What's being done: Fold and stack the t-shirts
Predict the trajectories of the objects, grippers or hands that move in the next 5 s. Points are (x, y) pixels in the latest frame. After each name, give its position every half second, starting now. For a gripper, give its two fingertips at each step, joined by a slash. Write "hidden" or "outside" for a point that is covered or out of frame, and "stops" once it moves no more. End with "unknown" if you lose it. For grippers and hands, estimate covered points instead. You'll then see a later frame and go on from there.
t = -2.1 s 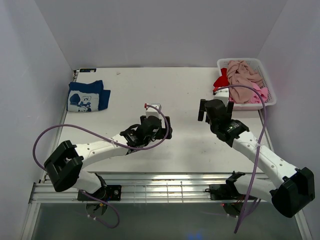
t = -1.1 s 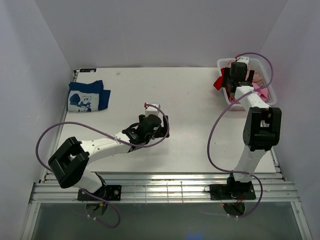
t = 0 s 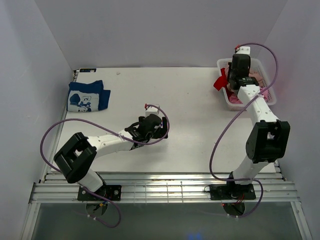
dusty pink t-shirt with pixel print: (242, 78) (200, 84) (196, 101) (147, 96) (132, 120) (170, 130) (174, 132) (175, 131) (176, 131) (177, 131) (174, 130)
robot's left gripper: (151, 129)/(166, 130) (142, 125)/(157, 124) (122, 119)/(136, 116) (116, 123)/(131, 118) (113, 124)/(127, 119) (123, 125)/(138, 122) (112, 127)/(128, 121) (107, 127)/(121, 122) (112, 123)/(128, 121) (112, 123)/(128, 122) (105, 125)/(120, 122)
robot's right gripper: (234, 76)/(235, 76) (188, 49)/(188, 49) (181, 78)/(181, 78) (139, 64)/(139, 64) (175, 83)/(175, 83) (215, 105)/(215, 105) (184, 117)/(197, 113) (145, 147)/(152, 138) (130, 137)/(136, 127) (133, 147)/(138, 137) (136, 141)/(137, 141)

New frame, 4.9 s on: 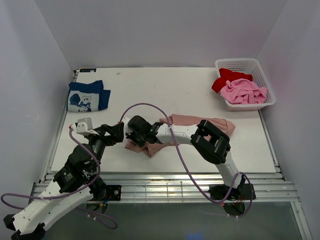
dusty pink t-shirt with pixel print: (178, 131) (157, 126) (137, 121) (164, 127) (181, 130) (181, 130) (181, 130) (180, 130) (175, 126) (153, 99) (148, 121)
robot's left gripper: (107, 124)/(122, 122) (93, 125)/(106, 121) (92, 126)/(105, 121) (106, 124)/(121, 120) (113, 125)/(128, 121) (115, 124)/(130, 120) (114, 123)/(130, 120) (111, 124)/(127, 121) (110, 125)/(126, 121) (108, 125)/(123, 121) (115, 127)/(131, 123)
robot's right gripper: (135, 142)/(135, 142) (129, 91)/(129, 91) (163, 82)/(164, 82) (214, 105)/(224, 105) (161, 113)/(171, 106) (135, 112)/(142, 104) (137, 124)/(142, 115) (139, 123)/(141, 119) (140, 113)/(140, 113) (179, 43)/(180, 43) (200, 95)/(200, 95)

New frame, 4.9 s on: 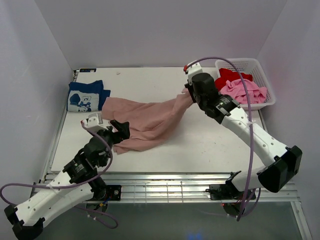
dusty pink t-shirt with pixel print: (147, 121) (151, 121) (151, 121) (151, 121) (151, 121) (151, 121) (151, 121) (157, 119) (164, 116) (170, 119) (174, 145)
robot's left gripper: (112, 126)/(128, 122) (120, 142)/(136, 140) (105, 138)/(118, 131) (112, 133)/(122, 129) (115, 131)/(120, 129) (116, 132)/(119, 131) (115, 130)/(115, 130) (109, 117)/(109, 117) (81, 89)/(81, 89) (56, 103)/(56, 103) (70, 103)/(70, 103)
robot's right gripper: (197, 89)/(197, 89) (209, 98)/(209, 98) (208, 99)/(208, 99) (207, 99)/(207, 99) (206, 101)/(206, 101) (205, 102)/(205, 102) (207, 101)/(207, 101) (215, 97)/(215, 97) (233, 70)/(233, 70) (270, 72)/(270, 72) (276, 81)/(276, 81)

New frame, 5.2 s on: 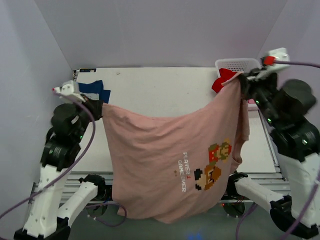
dusty pink t-shirt with pixel print: (176, 156) (172, 141) (171, 138) stops
robot's left gripper: (101, 100)/(101, 100) (109, 101)/(113, 100) (105, 88)/(116, 84) (124, 112)/(124, 112) (115, 112)/(121, 110) (109, 108)/(116, 106) (111, 105)/(116, 103) (112, 103)/(116, 102) (112, 106)/(116, 104) (112, 104)/(115, 103) (112, 102)/(116, 100)
robot's right gripper: (239, 72)/(239, 72) (203, 74)/(211, 72) (201, 85)/(213, 82) (211, 94)/(211, 94) (209, 107)/(209, 107) (208, 109)/(208, 109) (207, 110)/(208, 110) (208, 110)/(208, 110) (208, 110)/(208, 110) (207, 111)/(208, 111) (205, 122)/(205, 122)

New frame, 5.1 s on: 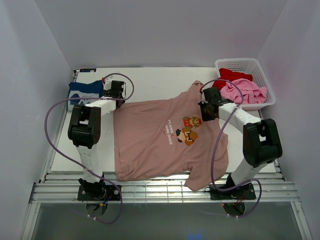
dusty pink t-shirt with pixel print: (171, 138) (171, 138) (171, 138) (171, 139) (171, 139) (171, 140) (171, 142) (171, 144) (170, 146) stops
robot's left gripper: (113, 103)/(119, 101) (139, 96)/(147, 94) (143, 110)/(150, 108) (142, 116)/(149, 114) (140, 122)/(146, 120) (139, 122)/(146, 120) (139, 123)/(145, 121) (136, 128)/(143, 126) (136, 129)/(143, 127) (130, 116)/(139, 114) (115, 121)/(123, 118)
robot's right gripper: (204, 119)/(205, 119) (195, 77)/(199, 77) (198, 83)/(201, 82) (200, 83)/(202, 83) (194, 79)/(199, 79) (190, 84)/(191, 84) (194, 83)/(194, 83) (200, 90)/(200, 90) (207, 125)/(207, 125) (200, 120)/(205, 120) (195, 121)/(200, 120)

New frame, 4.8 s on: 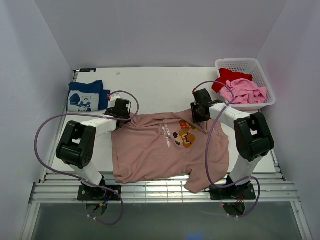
robot's left gripper: (117, 121)/(126, 118) (114, 115)/(122, 112) (111, 115)/(120, 111) (111, 115)/(119, 111) (110, 114)/(118, 111) (110, 112)/(118, 108) (112, 110)/(120, 107) (114, 109)/(120, 106) (115, 108)/(121, 106) (115, 109)/(120, 107) (116, 110)/(118, 109)
robot's right gripper: (195, 121)/(200, 120) (198, 118)/(202, 118) (197, 119)/(201, 118) (197, 123)/(201, 122) (200, 123)/(201, 123) (204, 120)/(204, 120) stops

